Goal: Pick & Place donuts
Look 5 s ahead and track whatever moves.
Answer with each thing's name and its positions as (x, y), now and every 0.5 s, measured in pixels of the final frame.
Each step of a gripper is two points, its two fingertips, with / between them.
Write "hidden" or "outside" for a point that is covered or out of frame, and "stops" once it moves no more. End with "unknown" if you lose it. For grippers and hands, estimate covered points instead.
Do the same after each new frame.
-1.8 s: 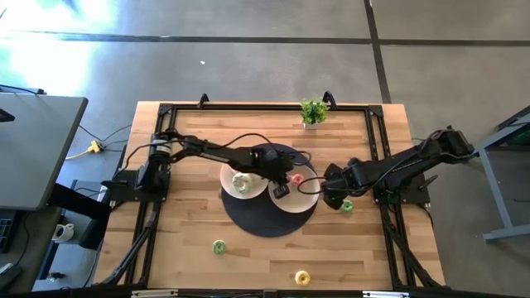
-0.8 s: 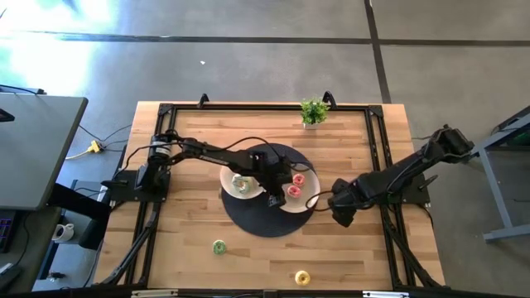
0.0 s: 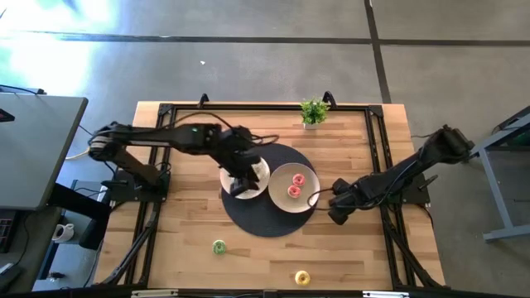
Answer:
green frosted donut: hidden (298, 180) (302, 186) (306, 190) (306, 191) (306, 190) (306, 190) hidden hidden (305, 197) (305, 197)
robot's left gripper: (259, 182)/(259, 189) (243, 168)/(243, 176) (239, 168)/(240, 176) (237, 165)/(238, 173) (244, 160)/(246, 168) (285, 174)/(287, 182) (304, 185)/(306, 193) (301, 184)/(303, 192) (297, 186)/(299, 194) (287, 186)/(288, 195) (248, 174)/(249, 183)
robot's right gripper: (342, 205)/(343, 204) (299, 179)/(299, 178) (302, 187)/(303, 186) (304, 197)/(306, 191) (307, 191)/(311, 183) (307, 189)/(311, 183) (307, 189)/(310, 183) (304, 192)/(307, 187) (305, 193)/(308, 188) stops

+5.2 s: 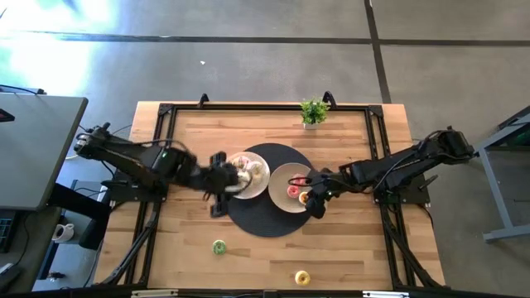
green frosted donut: (219, 247) (219, 247) (219, 247) (219, 246) (221, 245) (238, 230) (273, 193) (284, 177) stops
robot's left gripper: (241, 181)/(241, 191) (226, 217)/(225, 225) (222, 233)/(221, 241) (219, 230)/(218, 238) (222, 237)/(220, 244) (241, 232)/(241, 232) (276, 186)/(276, 187) (285, 172)/(285, 172) stops
robot's right gripper: (304, 202)/(307, 197) (297, 221)/(297, 213) (297, 230)/(296, 222) (296, 227)/(295, 219) (296, 227)/(295, 219) (294, 221)/(293, 213) (304, 234)/(303, 227) (309, 232)/(308, 225) stops

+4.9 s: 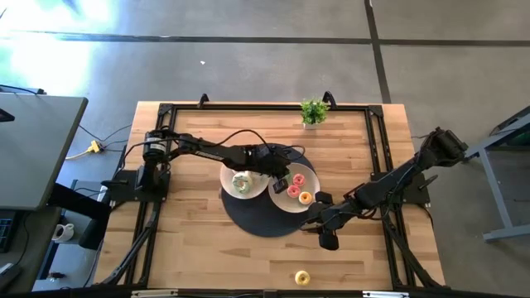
yellow donut: (302, 278) (302, 278) (302, 278) (302, 278) (302, 278) (302, 278) (302, 278) (302, 277) (289, 260) (275, 219) (271, 194)
robot's left gripper: (288, 171)/(289, 173) (289, 180)/(289, 181) (265, 186)/(265, 188) (229, 187)/(230, 189) (230, 189)/(230, 191) stops
robot's right gripper: (308, 232)/(308, 225) (304, 223)/(304, 216) (305, 227)/(305, 222) (296, 233)/(295, 227) (295, 252)/(293, 244) (298, 276)/(296, 266) (304, 274)/(303, 266) (303, 279)/(303, 271) (295, 271)/(294, 271) (271, 206)/(271, 206) (276, 190)/(276, 190)

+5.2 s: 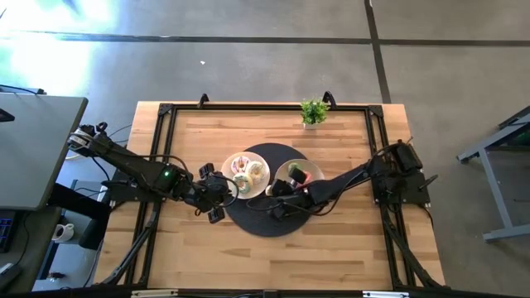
yellow donut: (272, 190) (282, 187) hidden hidden (287, 178) stops
robot's left gripper: (231, 192)/(232, 194) (231, 192)/(232, 194) (232, 192)/(232, 194) (232, 191)/(233, 193) (217, 178)/(217, 180) (202, 169)/(202, 171) (189, 158)/(189, 160) (196, 169)/(195, 171) (202, 170)/(202, 173) (203, 162)/(204, 164) (203, 161)/(204, 163)
robot's right gripper: (274, 190)/(274, 189) (287, 182)/(287, 182) (287, 181)/(288, 180) (286, 187)/(289, 182) (298, 176)/(300, 170) (322, 183)/(323, 177) (331, 171)/(332, 165) (338, 165)/(339, 159) (336, 164)/(336, 158) (336, 159)/(336, 154) (333, 154)/(334, 149)

